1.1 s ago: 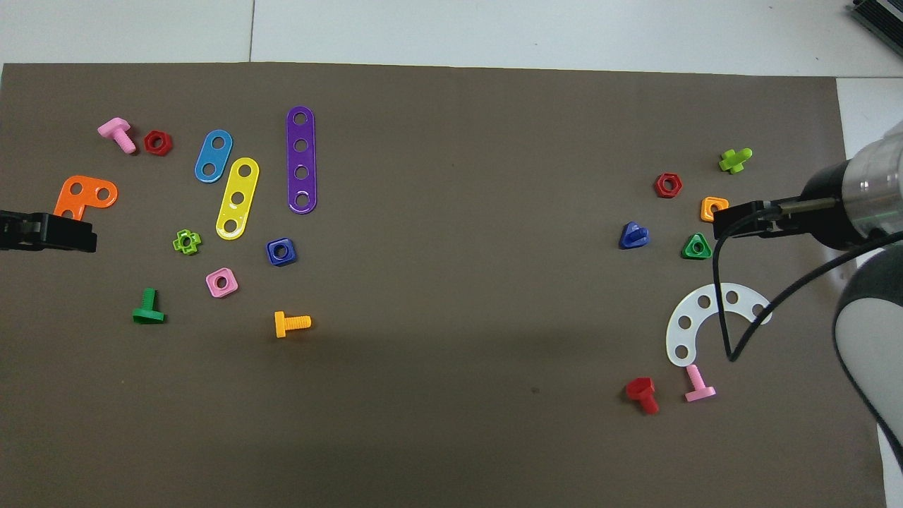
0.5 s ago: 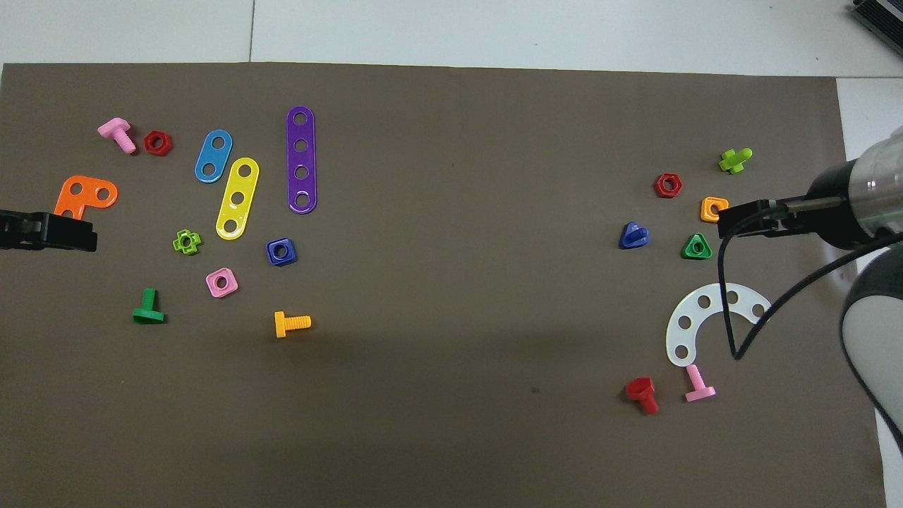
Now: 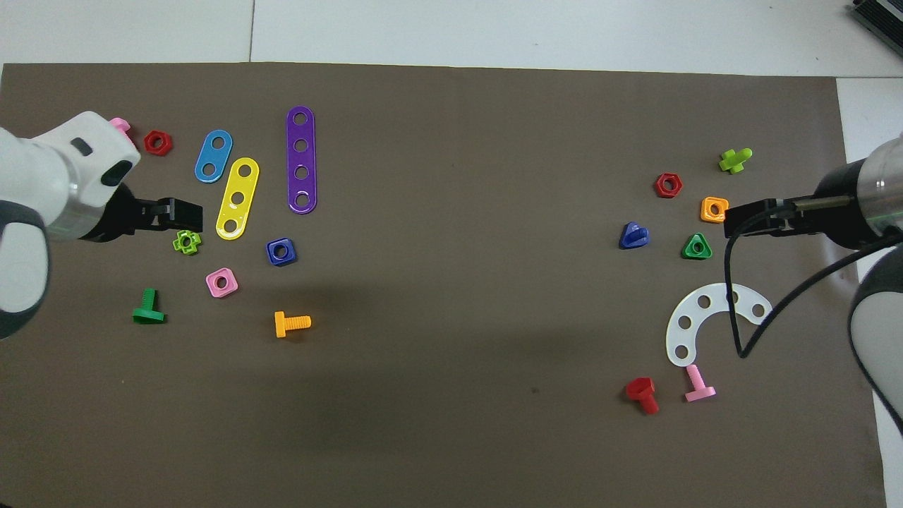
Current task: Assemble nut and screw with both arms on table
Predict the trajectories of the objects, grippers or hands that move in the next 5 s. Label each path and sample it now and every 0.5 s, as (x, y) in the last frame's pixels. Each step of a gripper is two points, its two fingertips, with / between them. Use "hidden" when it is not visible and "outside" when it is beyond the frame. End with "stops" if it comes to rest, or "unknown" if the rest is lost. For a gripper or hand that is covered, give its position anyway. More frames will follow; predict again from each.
blue square nut: (281, 251) (281, 251) (281, 251) (278, 243) (274, 230) (271, 219) (271, 215) (262, 199) (268, 195) (284, 193) (311, 194)
blue triangle-head screw: (634, 236) (634, 236) (634, 236) (634, 236) (634, 236) (631, 236) (623, 237) (541, 248) (498, 260) (478, 271) (461, 281)
robot's left gripper: (195, 222)/(131, 225) (279, 225)/(229, 232) (302, 240)/(261, 247) (291, 240)/(268, 244) (287, 224)/(263, 229) (283, 209)/(258, 214) (282, 204)/(257, 209) (272, 188)/(246, 193) (273, 183)/(247, 188) (277, 181)/(251, 185) (321, 183)/(295, 186)
robot's right gripper: (808, 224)/(731, 228) (782, 216)/(710, 219) (732, 206)/(670, 209) (682, 203)/(631, 206) (658, 225)/(615, 227) (647, 231)/(621, 232) (636, 231)/(626, 232) (557, 242)/(547, 242) (485, 267)/(475, 266) (470, 277)/(459, 276) (513, 253)/(463, 244)

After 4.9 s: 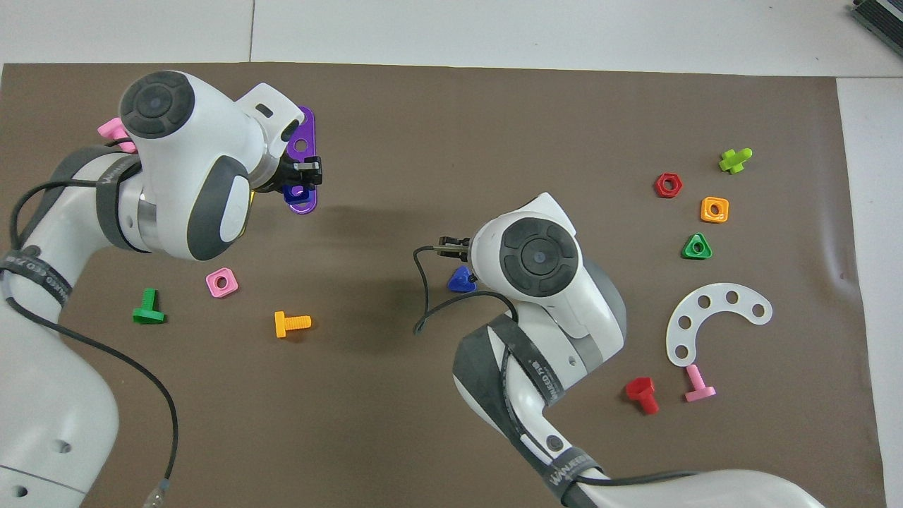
blue square nut: (298, 190) (384, 218) (440, 240) hidden hidden hidden hidden (459, 299) stops
blue triangle-head screw: (461, 281) (461, 281) (461, 281) hidden hidden hidden hidden (459, 301) stops
robot's left gripper: (306, 180)/(280, 184) (406, 211)/(380, 213) (466, 246)/(440, 246) (474, 271)/(449, 270) (471, 280)/(446, 280) (473, 290)/(448, 289) (484, 277)/(434, 277) (347, 183)/(289, 192) (164, 233)/(103, 244) (81, 214)/(4, 223) (84, 202)/(6, 211)
robot's right gripper: (501, 257)/(457, 251) (621, 218)/(560, 203) (728, 208)/(661, 200) (798, 198)/(724, 197) (800, 199)/(726, 197) (793, 209)/(720, 204) (784, 225)/(712, 220) stops

